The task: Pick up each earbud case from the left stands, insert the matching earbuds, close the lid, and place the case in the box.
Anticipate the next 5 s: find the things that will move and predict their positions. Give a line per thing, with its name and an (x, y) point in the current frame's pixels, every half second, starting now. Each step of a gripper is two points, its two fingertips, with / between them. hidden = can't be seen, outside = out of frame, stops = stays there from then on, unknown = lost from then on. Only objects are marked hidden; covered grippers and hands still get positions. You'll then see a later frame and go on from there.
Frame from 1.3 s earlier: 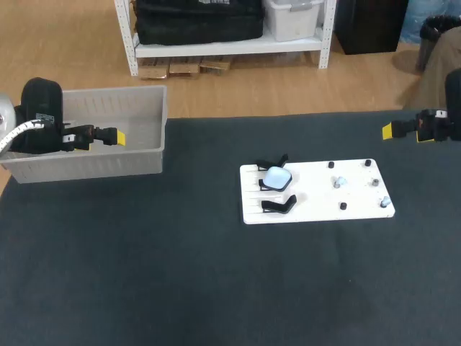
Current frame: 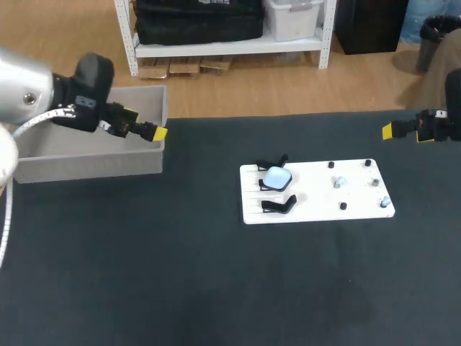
robot's left gripper: (137, 118)/(162, 134) (185, 118)/(194, 146) (216, 136)/(216, 166) (234, 155)/(231, 184) (247, 162)/(246, 179) (259, 167)/(258, 184) (266, 170)/(265, 185) (271, 173)/(270, 187) (271, 173)/(270, 186) (273, 173)/(272, 188) (275, 175)/(274, 187)

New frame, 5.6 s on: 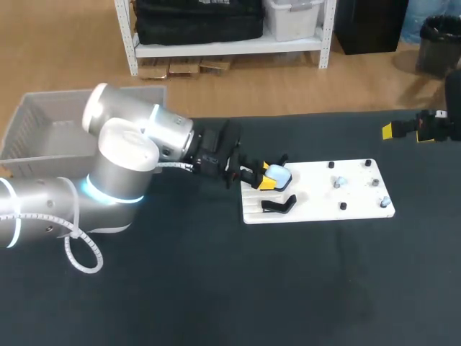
light blue earbud case: (277, 177) (274, 153) (271, 145) (272, 147) (281, 152) (288, 157) (290, 159) stops
robot's left gripper: (275, 177)/(275, 184) (272, 155)/(272, 162) (271, 145)/(271, 153) (270, 145)/(270, 154) (277, 155)/(278, 164) (288, 157)/(289, 165) stops
robot's right gripper: (386, 136)/(418, 139) (386, 136)/(418, 139) (386, 136)/(418, 139) (386, 136)/(418, 139) (386, 136)/(418, 139) (384, 152)/(414, 147) (363, 176)/(394, 168) (354, 175)/(386, 167) (330, 178)/(363, 171) (304, 172)/(337, 168) (295, 169)/(328, 167)

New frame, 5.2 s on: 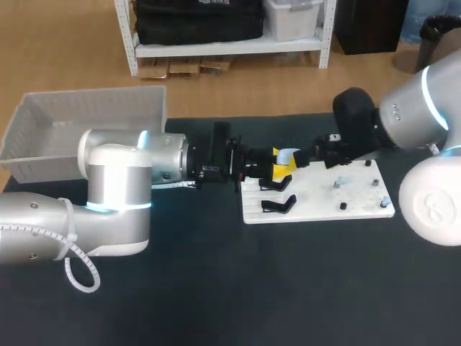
robot's right gripper: (293, 168)/(326, 167) (292, 168)/(325, 166) (293, 165)/(326, 164) (296, 149)/(330, 148) (334, 155)/(369, 145) (364, 185)/(402, 173) (382, 199)/(402, 192) (376, 208)/(408, 196) (379, 209)/(400, 200) (380, 208)/(397, 202) (381, 208)/(395, 202)

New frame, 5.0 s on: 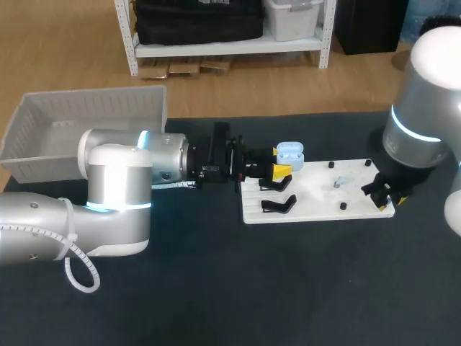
light blue earbud: (385, 201) (385, 201) hidden hidden hidden (370, 179) (358, 176) (346, 166) (328, 154) (316, 147) (304, 145)
robot's right gripper: (381, 208)/(395, 202) (383, 209)/(395, 205) (385, 208)/(392, 205) (386, 206)/(393, 203) (381, 195)/(389, 192) (360, 181)/(368, 178) (354, 183)/(362, 180) (340, 177)/(349, 175) (321, 157)/(330, 157) (316, 154)/(325, 154) (300, 151)/(308, 153)

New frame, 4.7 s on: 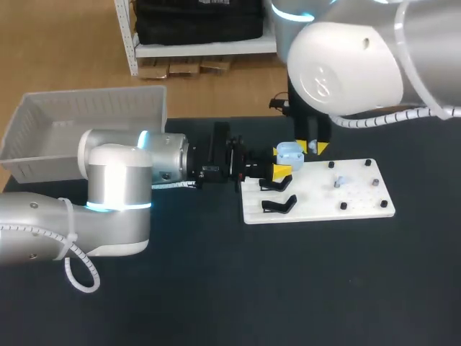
light blue earbud: (313, 146) (298, 145) (296, 146) (295, 148) (293, 149) (295, 149) (296, 149) (296, 150) (296, 153) stops
robot's right gripper: (311, 152)/(320, 153) (297, 149)/(305, 152) (298, 151)/(306, 153) (292, 152)/(300, 155) (291, 154)/(299, 156) (293, 154)/(301, 156) (294, 154)/(302, 157) (295, 156)/(303, 158) (295, 159)/(303, 161) (290, 151)/(306, 156) (315, 137)/(335, 141)

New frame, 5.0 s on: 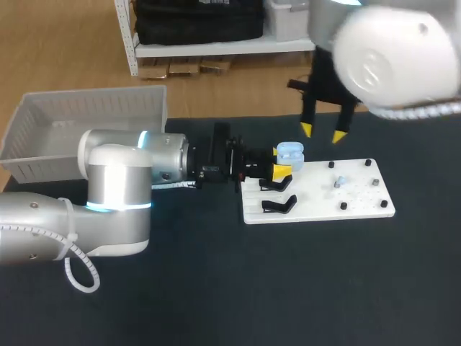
light blue earbud: (341, 181) (341, 181) (341, 181) (341, 181) (341, 181) (341, 181) (341, 181) (341, 181) (342, 182) (345, 175) (349, 164)
robot's right gripper: (315, 137)/(335, 141) (343, 158)/(363, 164) (336, 169)/(357, 170) (337, 181)/(360, 181) (334, 185)/(353, 185) (336, 183)/(353, 183) (337, 184)/(351, 184) (338, 184)/(351, 185) (338, 185)/(349, 186) (340, 185)/(347, 185) (340, 178)/(347, 178)

